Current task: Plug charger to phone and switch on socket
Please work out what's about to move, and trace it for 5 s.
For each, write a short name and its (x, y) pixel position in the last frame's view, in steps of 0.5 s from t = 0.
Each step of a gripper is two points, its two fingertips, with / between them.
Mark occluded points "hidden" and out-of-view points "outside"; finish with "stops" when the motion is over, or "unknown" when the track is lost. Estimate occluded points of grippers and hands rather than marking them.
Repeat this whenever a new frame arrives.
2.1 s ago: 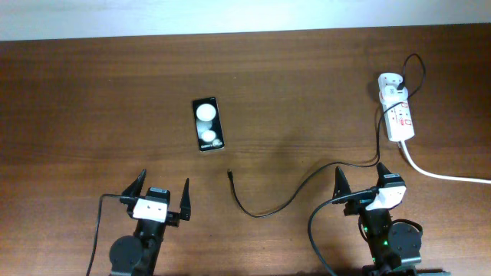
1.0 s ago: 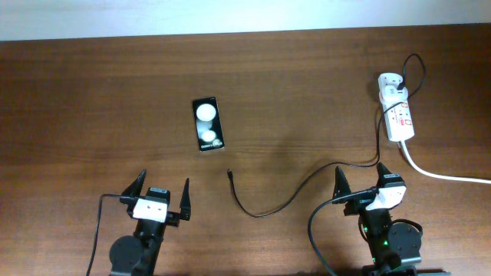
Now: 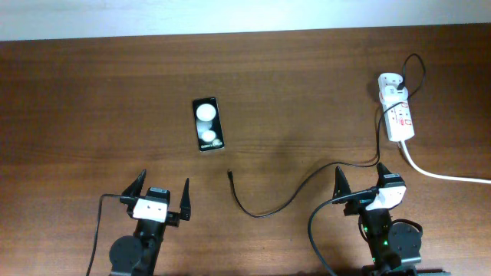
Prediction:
robot's left gripper: (146, 171)/(187, 180) (146, 171)/(187, 180) (146, 171)/(187, 180) (145, 172)/(187, 182) (163, 131)/(203, 139) (192, 138)/(198, 138) (182, 132)/(217, 129) (179, 125)/(213, 122) (180, 125)/(214, 122) (190, 116)/(222, 111) (190, 125)/(222, 119)

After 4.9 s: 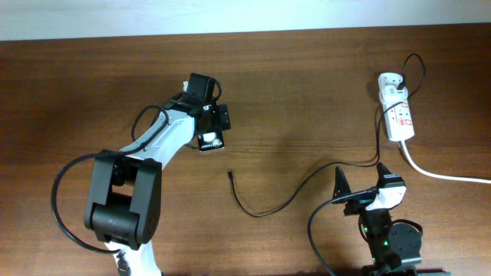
black Galaxy phone: (208, 124) (208, 124) (208, 124) (208, 126) (208, 133) (209, 133) (213, 136) (217, 138) (218, 144) (218, 150) (218, 154)
robot's left gripper: (190, 125)/(222, 119) (190, 125)/(222, 119) (190, 125)/(222, 119) (195, 131)/(218, 127) (187, 143)/(219, 138) (194, 140)/(223, 136) (204, 146)/(237, 144) (204, 143)/(228, 140) (203, 151)/(236, 154) (203, 147)/(232, 149) (205, 148)/(230, 149)

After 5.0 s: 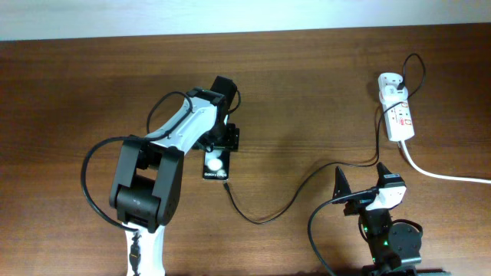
black Galaxy phone: (218, 154) (216, 151) (214, 149) (215, 148) (219, 150) (222, 151) (219, 152) (215, 150) (224, 155) (272, 158) (292, 163)
black charger cable: (335, 163) (335, 163) (335, 163) (335, 163) (335, 163) (335, 163) (335, 163) (335, 163) (335, 163) (340, 168) (341, 170)
robot's left gripper: (205, 148)/(230, 149) (204, 146)/(227, 140) (204, 146)/(227, 140) (205, 146)/(228, 140) (210, 147)/(231, 142) (213, 148)/(235, 143) (210, 146)/(231, 140) (206, 144)/(228, 138) (209, 144)/(232, 135) (210, 144)/(232, 134) (213, 145)/(235, 137)
robot's right gripper: (339, 168)/(377, 164) (339, 168)/(377, 164) (334, 169)/(368, 165) (345, 123)/(386, 129) (244, 158)/(263, 156) (220, 160)/(234, 158) (216, 154)/(228, 153) (215, 152)/(220, 152) (232, 160)/(232, 160) (292, 158)/(292, 158) (293, 168)/(301, 167)

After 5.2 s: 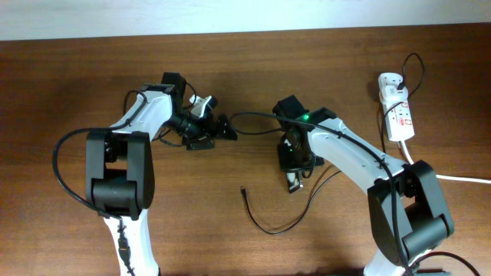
black Galaxy phone: (292, 165) (273, 141) (254, 117) (245, 101) (240, 87) (226, 136) (218, 166) (217, 168) (217, 161) (217, 149) (216, 137)
robot's left gripper: (213, 145)/(235, 137) (216, 145)/(237, 137) (249, 115)/(248, 120) (248, 102)/(249, 104) (249, 79)/(249, 80) (224, 119)/(225, 119) (215, 157)/(221, 157) (213, 160)/(220, 160) (218, 159)/(218, 159) (218, 128)/(218, 128) (219, 126)/(219, 126)
robot's right gripper: (293, 168)/(298, 167) (292, 165)/(293, 165) (260, 120)/(260, 120) (249, 122)/(249, 122) (239, 100)/(240, 98) (274, 133)/(300, 136) (288, 152)/(321, 155) stops

